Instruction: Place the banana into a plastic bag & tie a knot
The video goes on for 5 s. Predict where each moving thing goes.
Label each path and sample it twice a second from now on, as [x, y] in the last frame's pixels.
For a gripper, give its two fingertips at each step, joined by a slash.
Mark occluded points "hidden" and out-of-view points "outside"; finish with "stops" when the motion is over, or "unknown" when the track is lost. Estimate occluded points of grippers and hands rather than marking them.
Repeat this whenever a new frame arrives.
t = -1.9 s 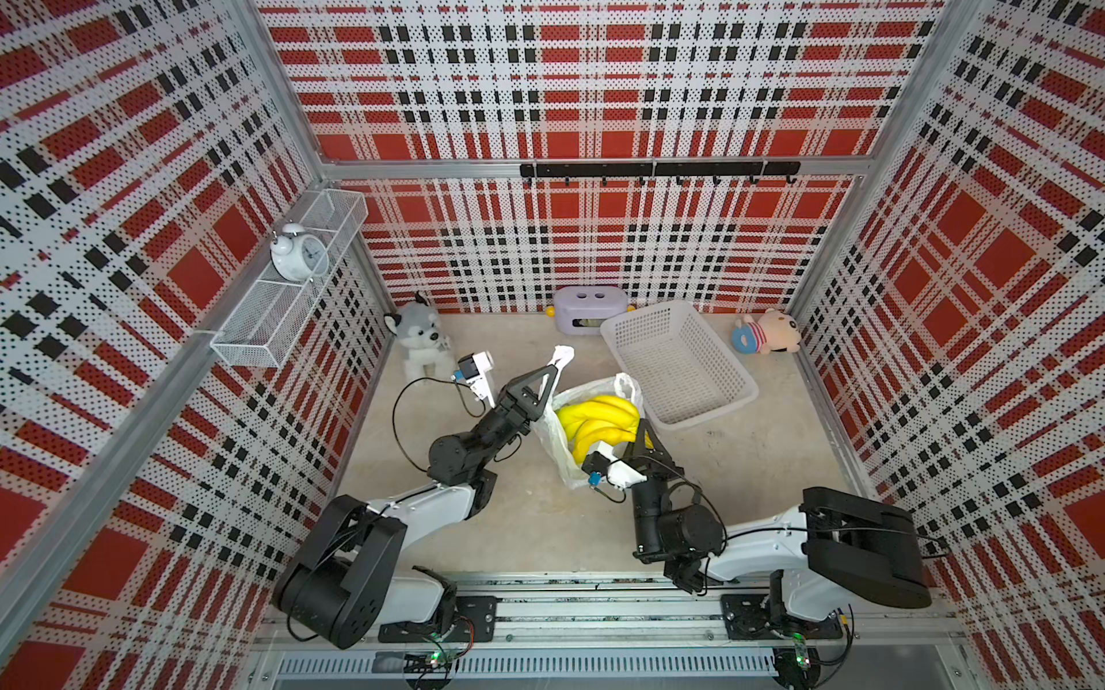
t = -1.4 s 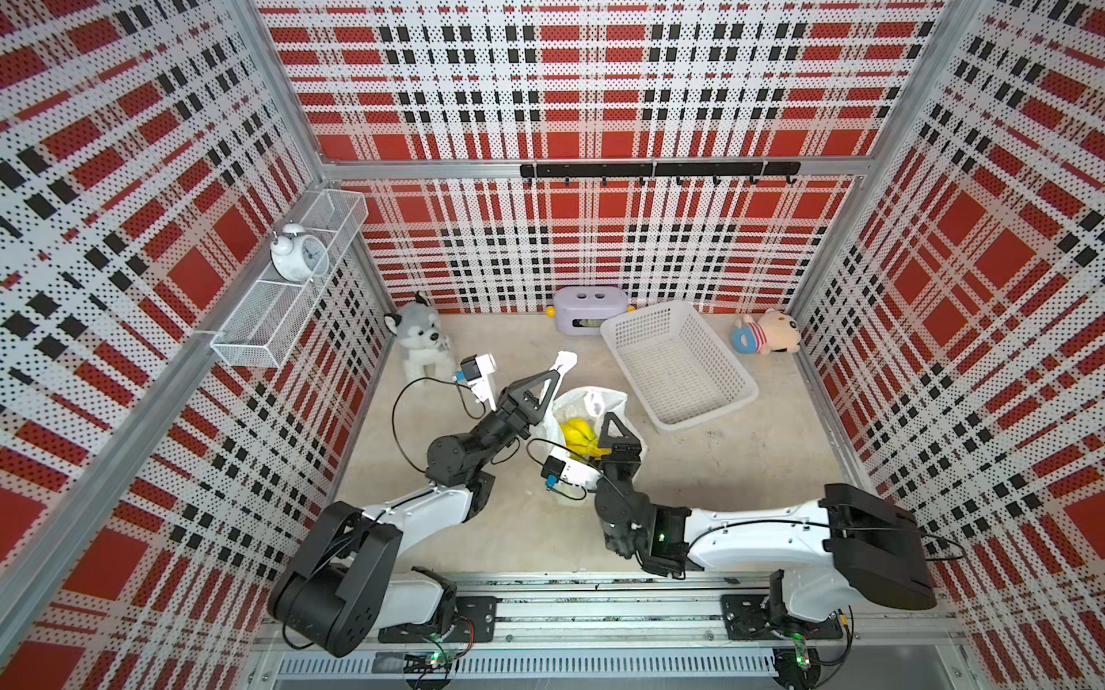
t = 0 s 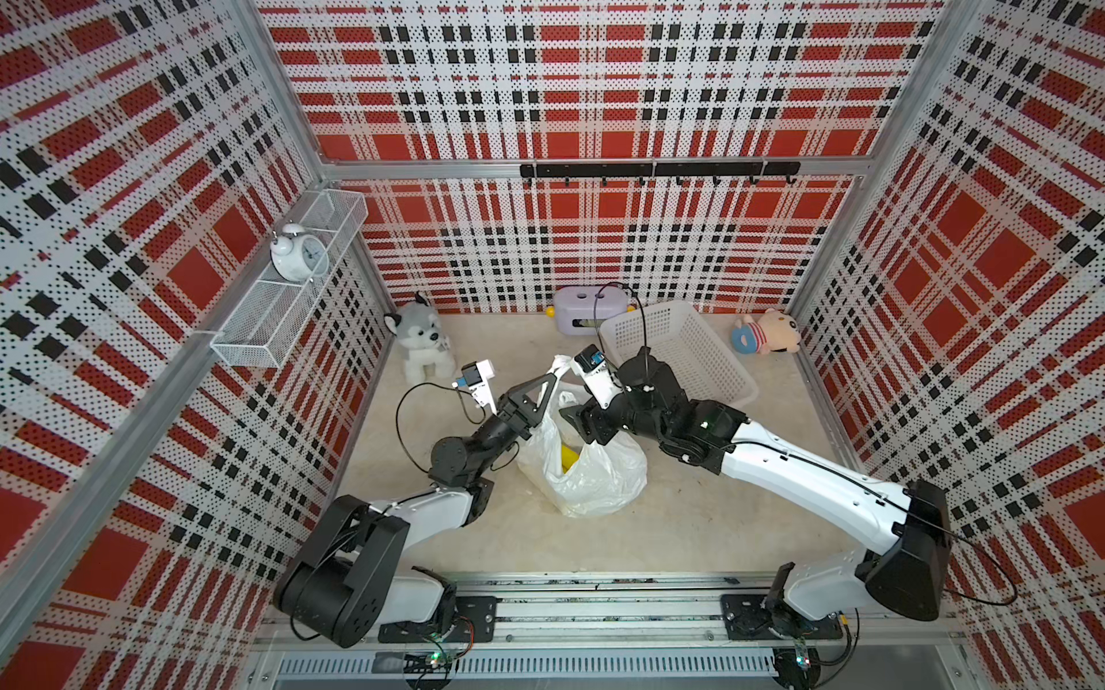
white plastic bag: [584, 455] [585, 421] [603, 390] [583, 418] [568, 418] [557, 413] [554, 419] [556, 424] [556, 424] [559, 427] [567, 432]
yellow banana bunch: [577, 462] [582, 445] [604, 447] [575, 470] [559, 477] [559, 475] [565, 470] [568, 466] [568, 466] [572, 466] [580, 467]
robot's left gripper: [552, 375]/[553, 376] [521, 359]/[522, 360] [478, 308]/[481, 308] [523, 361]/[525, 361] [507, 353]/[508, 353] [512, 356]/[513, 357] [535, 367]/[536, 368] [547, 372]/[548, 373] [547, 372]/[549, 373] [518, 363]/[552, 382] [526, 370]/[564, 393]
robot's right gripper: [561, 412]/[586, 388] [590, 373]/[592, 372] [675, 290]/[678, 290] [639, 348]/[645, 346] [645, 344]/[689, 319] [647, 315]/[672, 296] [572, 338]/[580, 318] [548, 353]/[555, 338] [540, 364]/[544, 354] [545, 361]/[546, 360] [556, 372]/[557, 370]

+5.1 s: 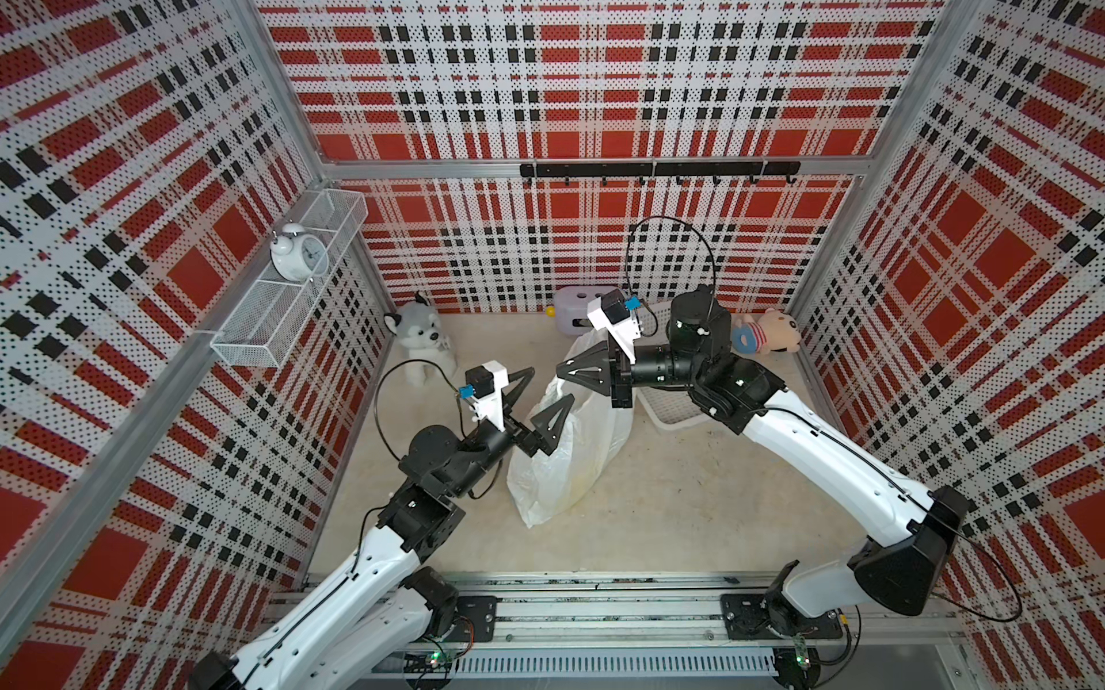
white plastic bag: [568, 433] [567, 430] [568, 430] [565, 413] [587, 422] [596, 432] [594, 430] [597, 427] [598, 423] [601, 417] [595, 427]
yellow banana bunch: [582, 467] [580, 473] [573, 490] [565, 489] [579, 492] [585, 497] [582, 497] [584, 488] [586, 474] [589, 462] [584, 470]
robot's left gripper: [534, 371]/[572, 397] [551, 372]/[590, 399] [573, 380]/[575, 381] [563, 357]/[564, 358] [592, 363]/[593, 364] [598, 377]/[598, 378] [596, 379]/[596, 380] [596, 381]/[596, 382] [574, 364]/[575, 364] [531, 347]/[532, 348] [537, 357]/[538, 358]
robot's right gripper: [557, 373]/[557, 371] [564, 374]/[564, 372] [565, 374]/[567, 365] [632, 314]/[653, 295] [649, 315]/[666, 302] [652, 313]/[667, 301] [657, 305]/[672, 295] [653, 300]/[657, 296] [641, 314]/[644, 314] [680, 319]/[683, 319] [666, 357]/[669, 357]

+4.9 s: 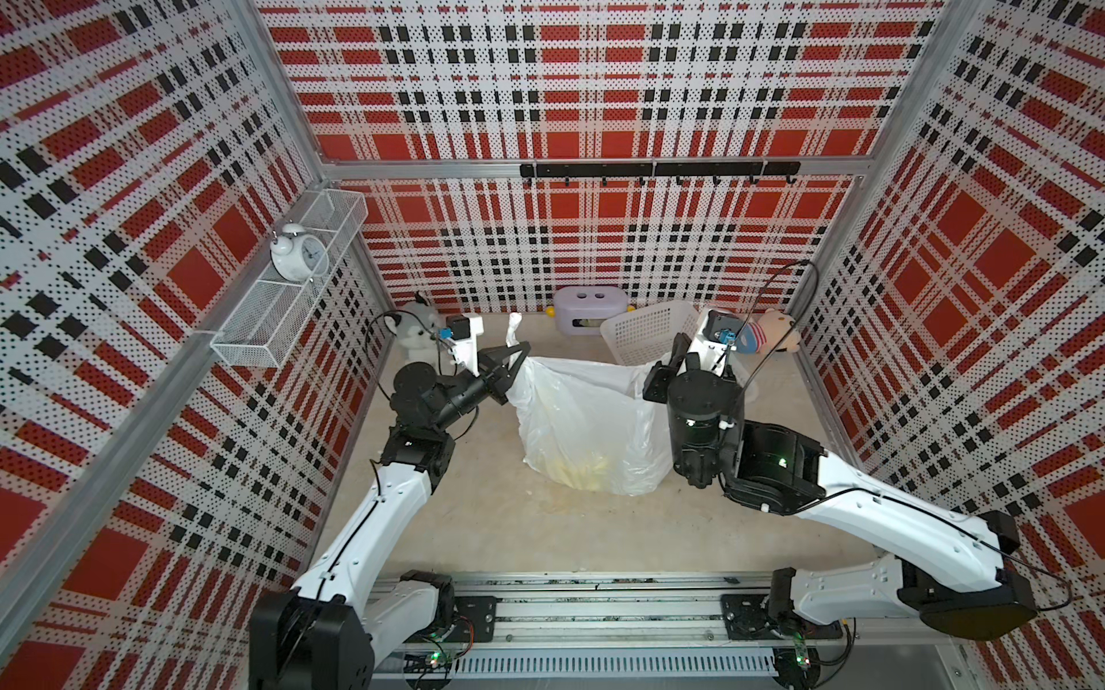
white plastic bag: [596, 424] [592, 436] [590, 434] [588, 431] [587, 431] [587, 431] [587, 433] [585, 431] [586, 435] [587, 439] [585, 447]
robot's left gripper: [528, 346]/[529, 346] [546, 369]/[547, 369] [545, 373]/[546, 373] [544, 375]/[544, 375] [543, 375]/[543, 375] [543, 375]/[544, 375] [546, 376]/[547, 376] [545, 374]/[546, 375] [545, 372]/[545, 372] [569, 363]/[571, 363] [591, 389]/[592, 389]
robot's right gripper: [678, 337]/[681, 337] [630, 375]/[669, 360] [679, 350]/[722, 314] [680, 364]/[689, 331] [677, 370]/[669, 339] [660, 379]/[648, 345] [651, 375]/[639, 347] [637, 359]/[636, 358] [617, 335]/[617, 334] [620, 368]/[622, 366] [627, 386]/[629, 385]

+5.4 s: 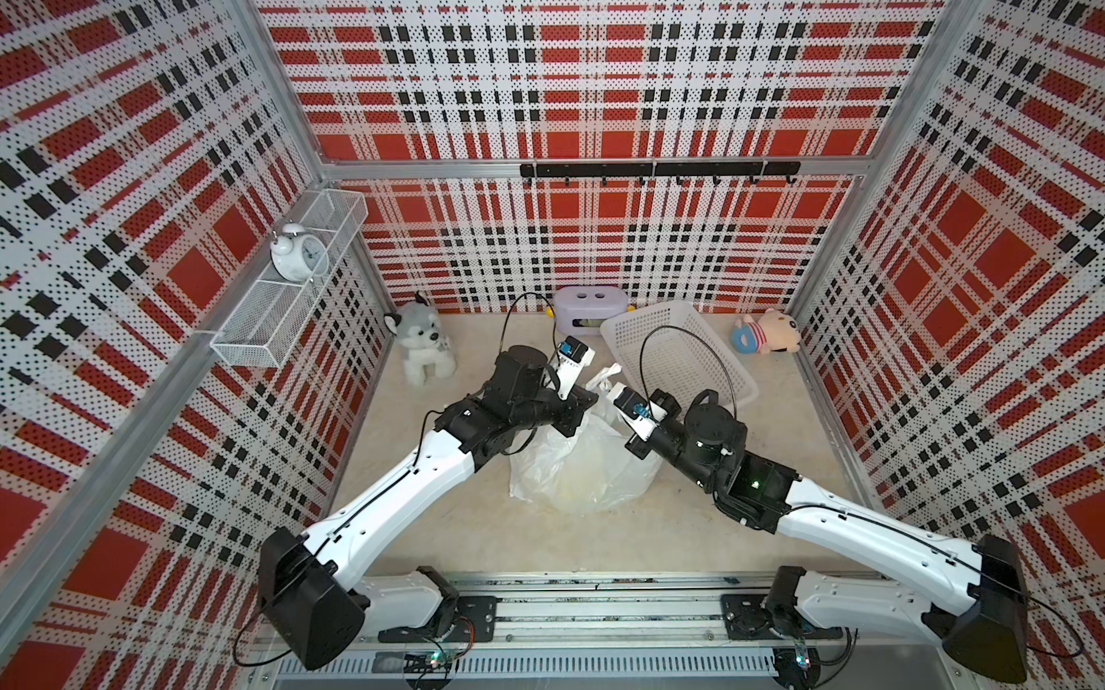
robot's left gripper: [595, 398]/[596, 399] [593, 401]/[595, 403] [583, 399]/[596, 410] [576, 397]/[597, 415] [557, 386]/[583, 405] [531, 361]/[562, 380] [544, 347]/[567, 365] [563, 362]/[581, 381] [574, 368]/[585, 379] [582, 375]/[582, 375] [578, 371]/[578, 372]
robot's right gripper: [609, 395]/[611, 393] [596, 402]/[598, 400] [595, 398]/[596, 396] [593, 395]/[594, 393] [586, 397]/[588, 396] [582, 393]/[583, 391] [584, 386]/[586, 384] [581, 378]/[583, 377] [580, 379]/[582, 378] [580, 381]/[582, 378] [590, 365]/[615, 336]

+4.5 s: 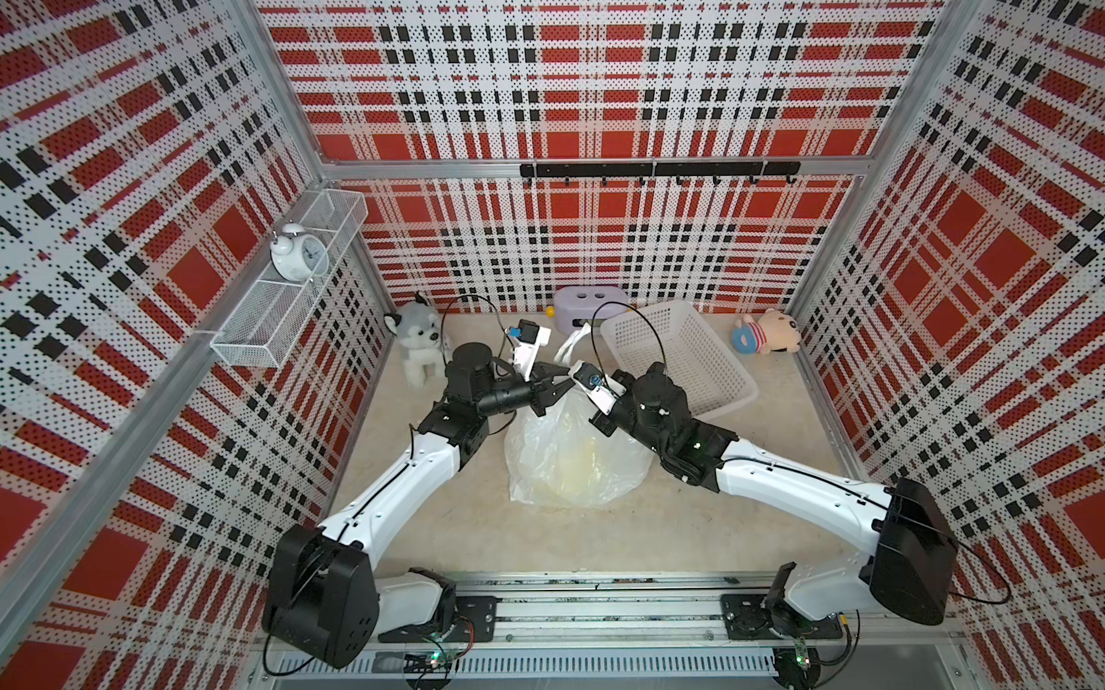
robot's left gripper: [582, 375]/[582, 375] [578, 371]/[578, 372] [576, 372]/[577, 373] [569, 367]/[570, 368] [552, 360]/[558, 364] [559, 363]/[570, 371] [559, 359]/[573, 370] [562, 360]/[579, 373] [575, 364]/[582, 370] [580, 368]/[581, 369] [584, 379]/[585, 380]
robot's right gripper: [580, 381]/[582, 378] [590, 366]/[615, 336] [569, 327]/[586, 305] [569, 325]/[570, 324] [583, 339]/[584, 338] [578, 341]/[579, 340] [580, 343]/[580, 342] [582, 345]/[583, 343] [583, 351]/[584, 350] [593, 359]/[594, 358] [597, 397]/[600, 377]

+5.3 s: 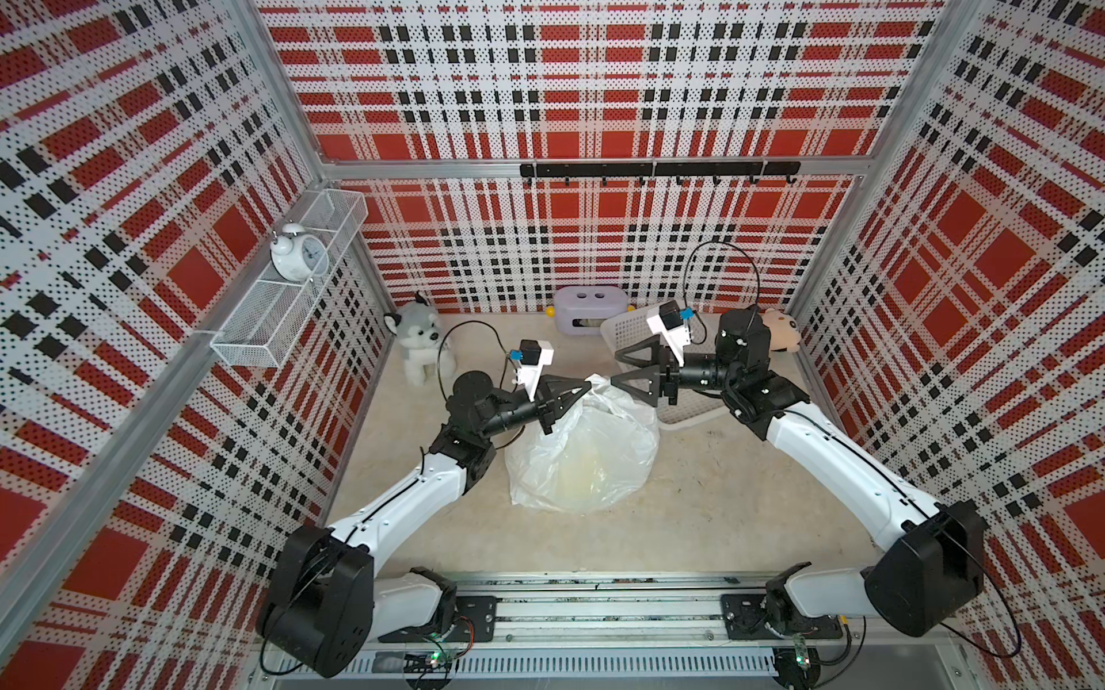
robot's right gripper: [613, 380]/[617, 356] [610, 355]/[610, 347] [590, 384]/[587, 373] [589, 396]/[587, 382] [584, 400]/[584, 380] [585, 406]/[586, 391] [583, 416]/[589, 397] [593, 403]/[603, 373] [597, 392]/[603, 379] [590, 408]/[595, 393] [580, 412]/[587, 396]

